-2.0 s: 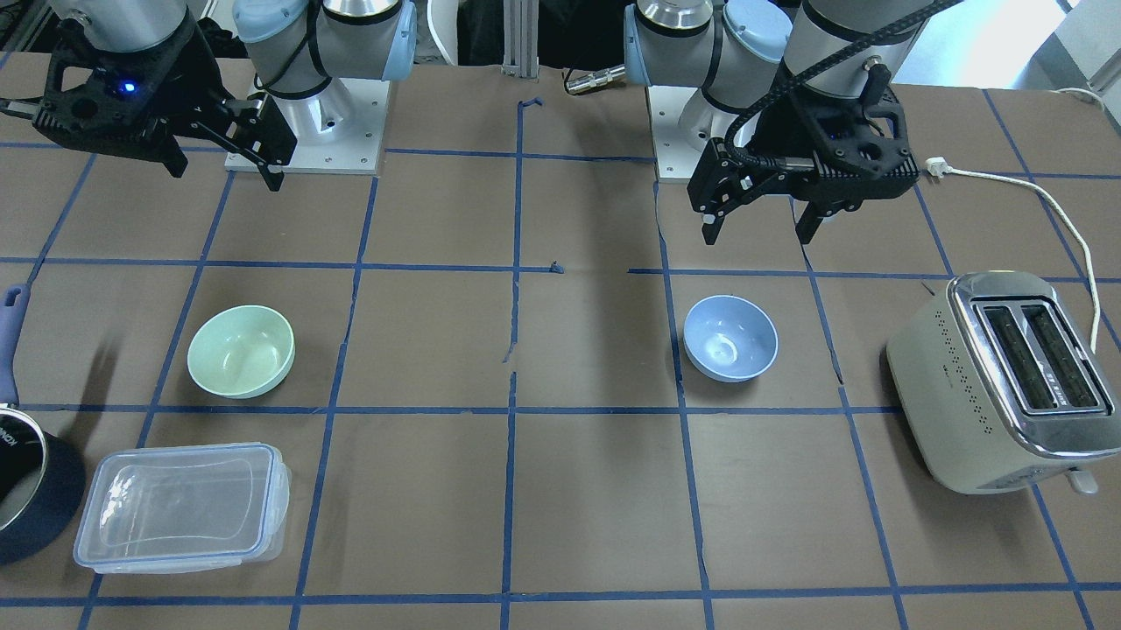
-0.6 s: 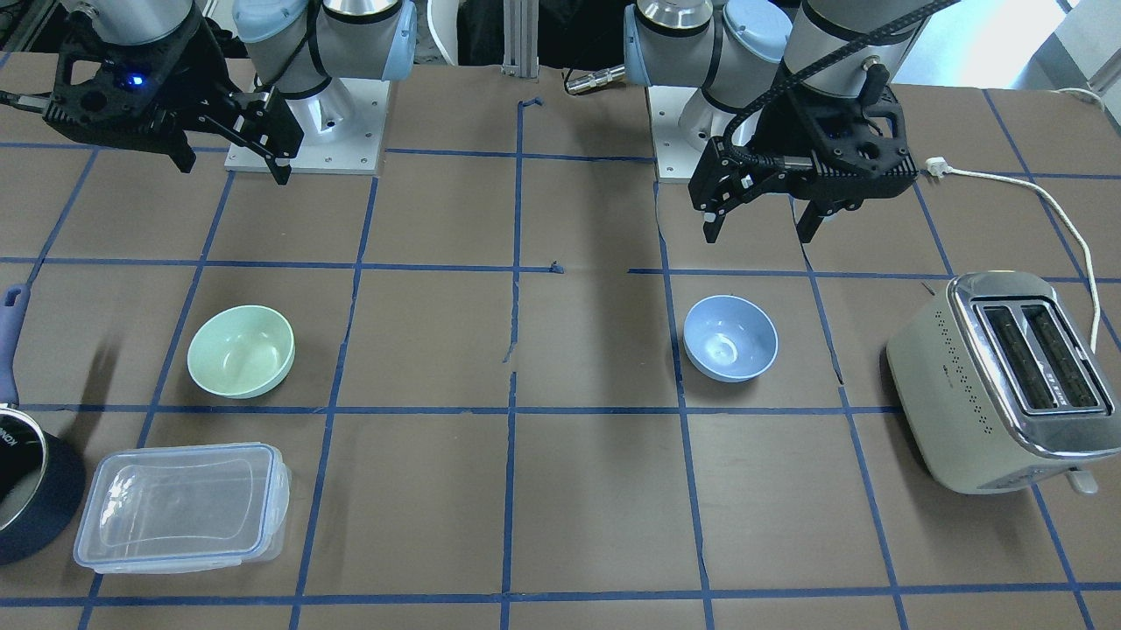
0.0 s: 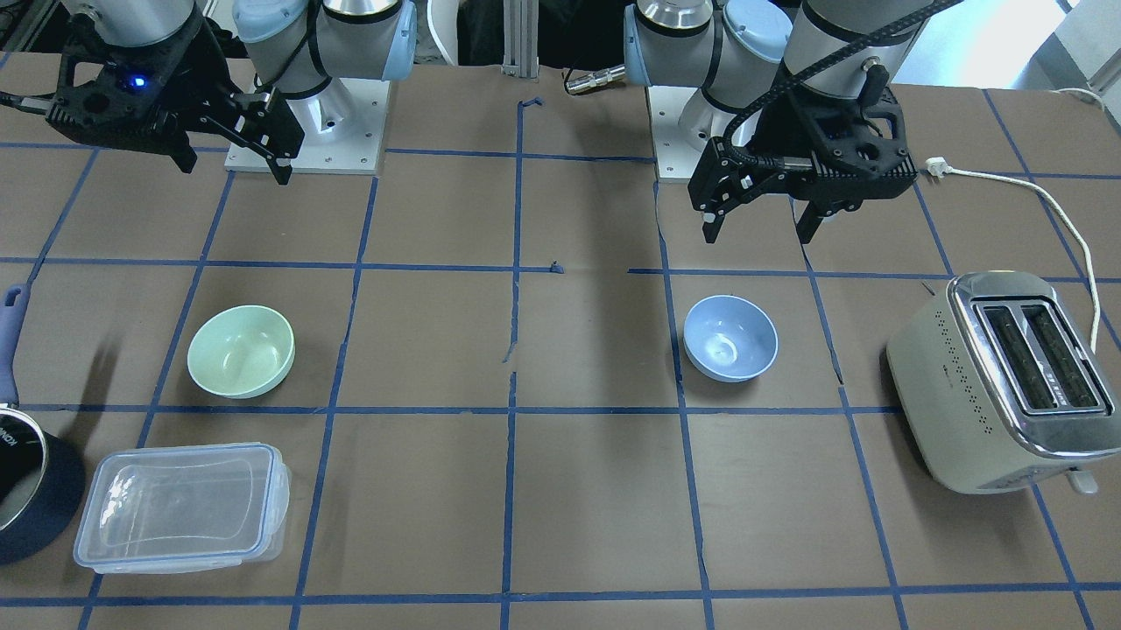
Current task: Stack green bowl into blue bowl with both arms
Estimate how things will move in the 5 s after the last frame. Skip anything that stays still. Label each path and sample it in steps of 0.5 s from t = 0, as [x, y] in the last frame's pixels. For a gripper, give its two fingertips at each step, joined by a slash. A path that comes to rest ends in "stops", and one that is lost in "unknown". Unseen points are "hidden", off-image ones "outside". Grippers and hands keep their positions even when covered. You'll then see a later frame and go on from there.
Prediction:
blue bowl: [730, 338] [730, 338] [730, 338] [730, 338] [730, 338] [724, 336] [707, 333] [611, 338] [526, 349] [511, 381] [503, 401]
robot's left gripper: [801, 231]/[716, 235] [804, 229]/[718, 233] [833, 240]/[756, 246] [838, 285]/[774, 291] [809, 326]/[751, 326] [785, 337]/[744, 335] [746, 335]/[744, 335] [685, 342]/[682, 342] [567, 345]/[563, 345] [553, 384]/[550, 385] [552, 396]/[549, 396]
robot's right gripper: [284, 179]/[197, 168] [285, 178]/[199, 167] [278, 185]/[193, 173] [205, 224]/[125, 208] [171, 291]/[96, 283] [196, 334]/[125, 331] [213, 355]/[150, 352] [232, 360]/[173, 357] [231, 361]/[192, 360] [212, 360]/[206, 360] [188, 356]/[184, 356]

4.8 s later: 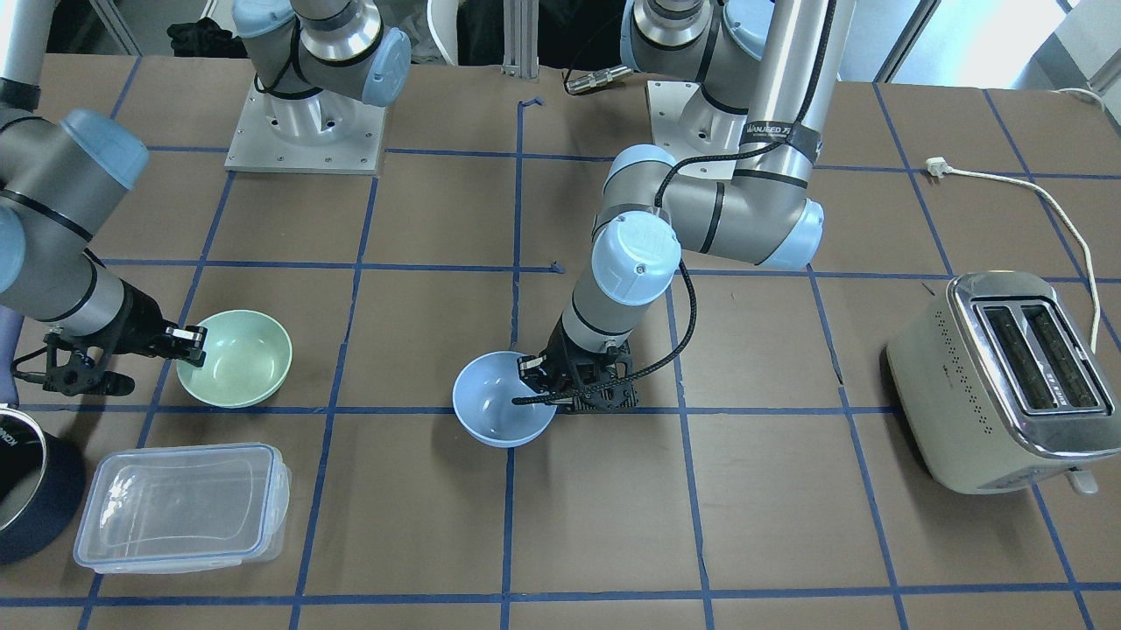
green bowl: [235, 359] [248, 360] [260, 362] [330, 368] [425, 376] [488, 385] [495, 394] [503, 402] stops
robot's left gripper: [553, 392]/[550, 392] [559, 399]/[543, 399] [647, 391]/[591, 389] [769, 303]/[699, 299] [811, 233]/[726, 232] [809, 237]/[722, 237] stops
robot's right gripper: [203, 359]/[198, 359] [177, 354]/[173, 354] [203, 362]/[199, 362] [311, 375]/[307, 375] [408, 381]/[404, 381] [455, 378]/[452, 378] [466, 384]/[462, 384] [478, 389]/[450, 388] [458, 401]/[391, 395] [353, 375]/[274, 362] [274, 291]/[183, 277]

